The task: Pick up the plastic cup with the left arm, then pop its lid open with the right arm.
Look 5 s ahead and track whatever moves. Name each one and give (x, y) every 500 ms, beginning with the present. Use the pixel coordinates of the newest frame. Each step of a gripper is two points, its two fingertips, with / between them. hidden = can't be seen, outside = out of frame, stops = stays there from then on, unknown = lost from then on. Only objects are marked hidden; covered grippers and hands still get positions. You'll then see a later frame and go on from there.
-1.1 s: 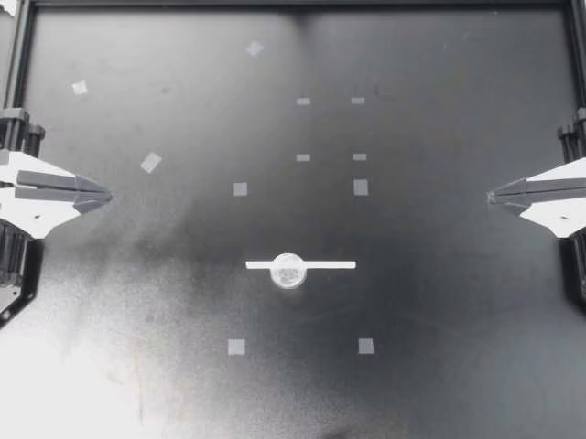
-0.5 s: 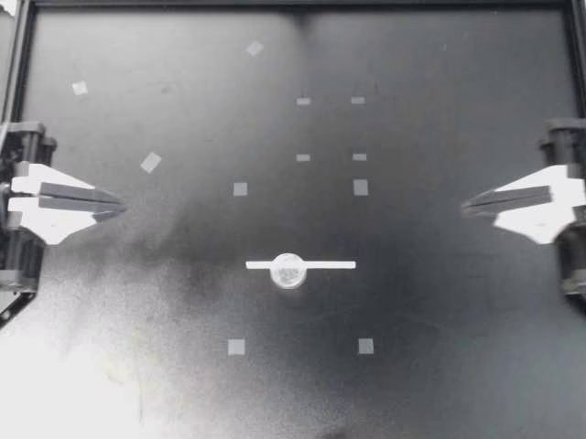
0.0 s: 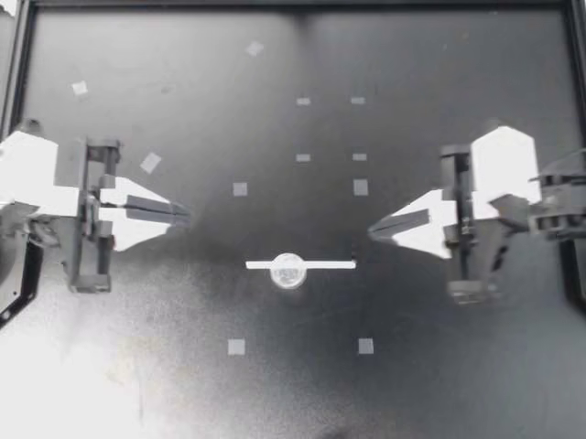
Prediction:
clear plastic cup: (288, 272) (288, 272) (288, 272) (288, 272) (288, 272) (289, 273) (291, 276) (290, 276) (289, 277) (287, 277) (296, 257)
clear round plastic lid: (288, 271) (288, 271) (288, 271) (288, 271) (288, 271) (291, 272) (295, 275) (296, 276) (296, 276) (297, 277) (304, 257)
robot's left gripper: (180, 212)/(180, 216) (206, 209)/(206, 246) (241, 228)/(242, 265) (252, 239)/(251, 281) (262, 244)/(261, 286) (267, 246)/(267, 288) (273, 246)/(273, 288) (277, 247)/(277, 289) (280, 255)/(280, 295) (280, 267)/(280, 284) (283, 234)/(283, 255)
robot's right gripper: (385, 225)/(385, 225) (331, 242)/(331, 242) (318, 248)/(318, 248) (305, 254)/(305, 254) (306, 257)/(306, 257) (303, 257)/(303, 257) (304, 260)/(304, 260) (306, 269)/(306, 269) (306, 269)/(306, 269) (310, 267)/(310, 267) (359, 253)/(357, 227)

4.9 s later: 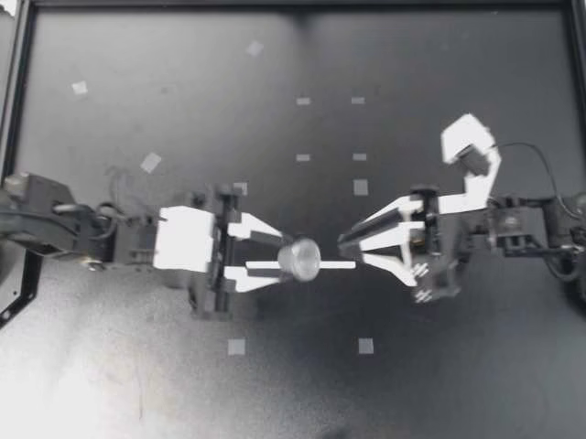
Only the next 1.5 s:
clear plastic cup: (297, 260) (291, 245) (286, 244) (286, 244)
clear round plastic lid: (306, 260) (298, 244) (248, 225) (261, 304)
robot's left gripper: (288, 242)/(287, 263) (281, 230)/(281, 252) stops
robot's right gripper: (352, 249)/(354, 228) (324, 267)/(316, 244) (374, 270)/(354, 215) (359, 286)/(349, 219)

